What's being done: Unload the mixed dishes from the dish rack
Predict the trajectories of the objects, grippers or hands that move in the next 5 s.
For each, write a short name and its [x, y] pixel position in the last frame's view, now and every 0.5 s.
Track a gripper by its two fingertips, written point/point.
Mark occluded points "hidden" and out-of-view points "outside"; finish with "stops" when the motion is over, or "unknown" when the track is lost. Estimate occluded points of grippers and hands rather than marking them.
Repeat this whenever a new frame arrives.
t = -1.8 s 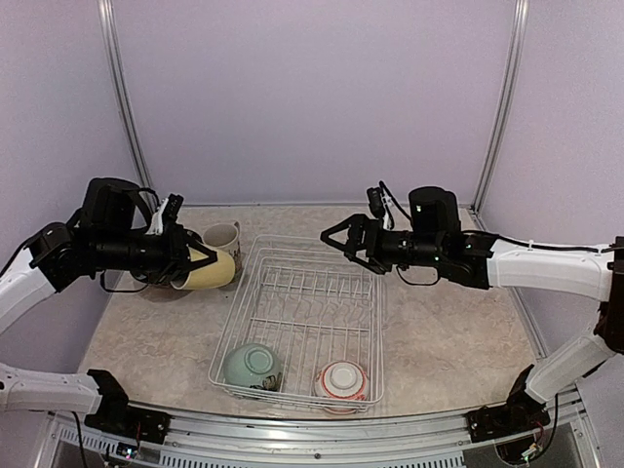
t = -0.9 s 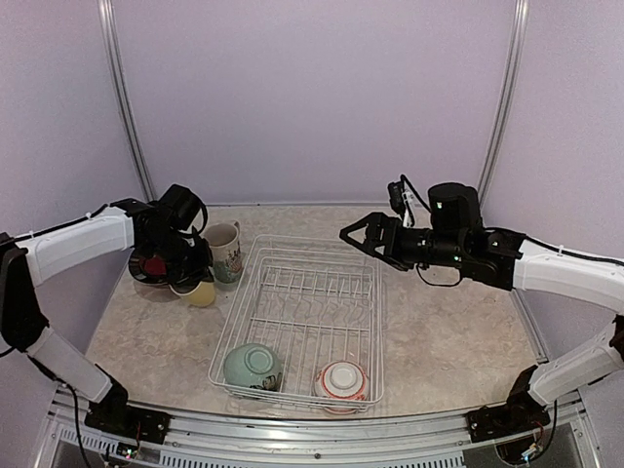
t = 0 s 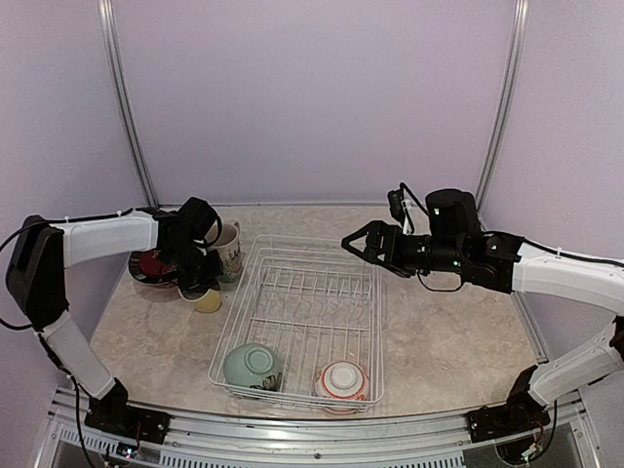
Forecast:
robot's left gripper: [214, 289]/[218, 288] [208, 289]/[224, 283] [190, 271]/[215, 258] [174, 237]/[202, 220] [188, 233]/[216, 217] [191, 246]/[220, 229] [193, 250]/[222, 233] [208, 268]/[232, 253] [231, 325]/[254, 313] [233, 352]/[261, 342] [242, 354]/[269, 341]
robot's right gripper: [344, 243]/[370, 256] [344, 245]/[371, 258] [326, 281]/[362, 279] [315, 357]/[346, 331] [265, 345]/[291, 328] [265, 355]/[285, 341] [279, 359]/[297, 346] [285, 361]/[303, 349] stops

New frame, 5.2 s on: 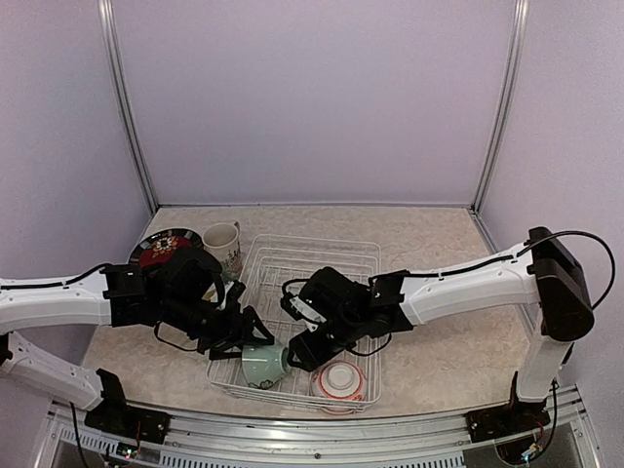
green bowl: [264, 364] [269, 363] [271, 357] [271, 337] [157, 302] [133, 324] [155, 323] [163, 322] stops
red and white patterned bowl: [339, 385] [337, 385] [327, 387] stops
robot's left gripper: [250, 352]/[273, 341] [272, 349]/[287, 344] [288, 352]/[291, 351] [294, 322]/[297, 321] [168, 258]/[170, 257] [156, 311]/[159, 310] [175, 317]/[177, 316] [171, 318]/[187, 312] [157, 302]/[185, 288] [151, 281]/[183, 260] [159, 272]/[186, 250]
robot's right gripper: [289, 363]/[308, 351] [299, 345]/[324, 334] [306, 337]/[331, 327] [313, 322]/[340, 311] [312, 298]/[343, 288] [310, 290]/[341, 280] [312, 291]/[343, 281] [309, 305]/[338, 292] [311, 360]/[331, 339] [324, 370]/[341, 349] [323, 364]/[341, 343]

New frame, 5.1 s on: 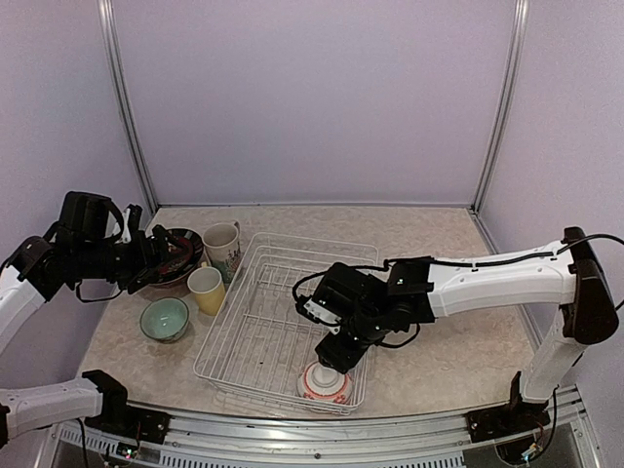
red and white patterned bowl: [325, 384] [323, 373] [322, 363] [320, 353] [320, 352] [319, 352] [316, 351] [311, 348] [307, 346] [302, 343] [297, 345]
robot's left gripper: [161, 272]/[188, 250] [179, 276]/[206, 257] [209, 282]/[238, 266] [243, 290]/[273, 278] [292, 316]/[318, 313] [300, 342]/[317, 341] [290, 341]/[299, 340] [280, 341]/[288, 339] [279, 341]/[286, 340] [271, 349]/[278, 348] [257, 348]/[270, 347]
robot's right gripper: [323, 362]/[341, 341] [317, 342]/[338, 324] [295, 331]/[319, 317] [308, 318]/[340, 308] [365, 279]/[402, 278] [357, 285]/[394, 281] [333, 291]/[368, 286] [303, 304]/[335, 304] [304, 326]/[335, 333] [290, 329]/[310, 337] [280, 327]/[294, 330]

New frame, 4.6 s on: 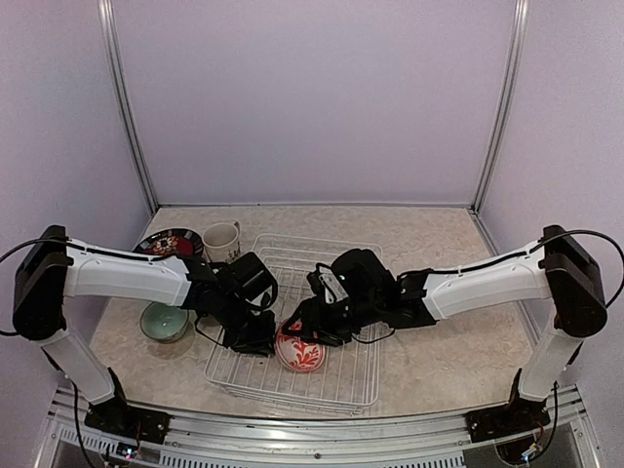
red and white patterned bowl: [300, 345] [296, 345] [293, 345] [293, 345] [281, 329] [217, 269] [169, 265] [156, 293] [163, 308] [166, 314] [166, 315]
robot's left gripper: [268, 352]/[275, 351] [251, 337]/[266, 335] [251, 319]/[277, 317] [269, 339]/[281, 341] [267, 333]/[269, 334] [215, 269]/[217, 268] [140, 279]/[141, 278] [146, 315]/[147, 313] [147, 321]/[149, 319] [141, 326]/[154, 305] [106, 193]/[127, 160]
robot's right gripper: [284, 330]/[301, 337] [287, 318]/[303, 319] [316, 291]/[338, 290] [326, 288]/[352, 286] [336, 275]/[366, 273] [353, 246]/[390, 247] [353, 246]/[395, 247] [351, 248]/[393, 249] [351, 247]/[392, 248] [356, 241]/[398, 241] [396, 164]/[445, 160]

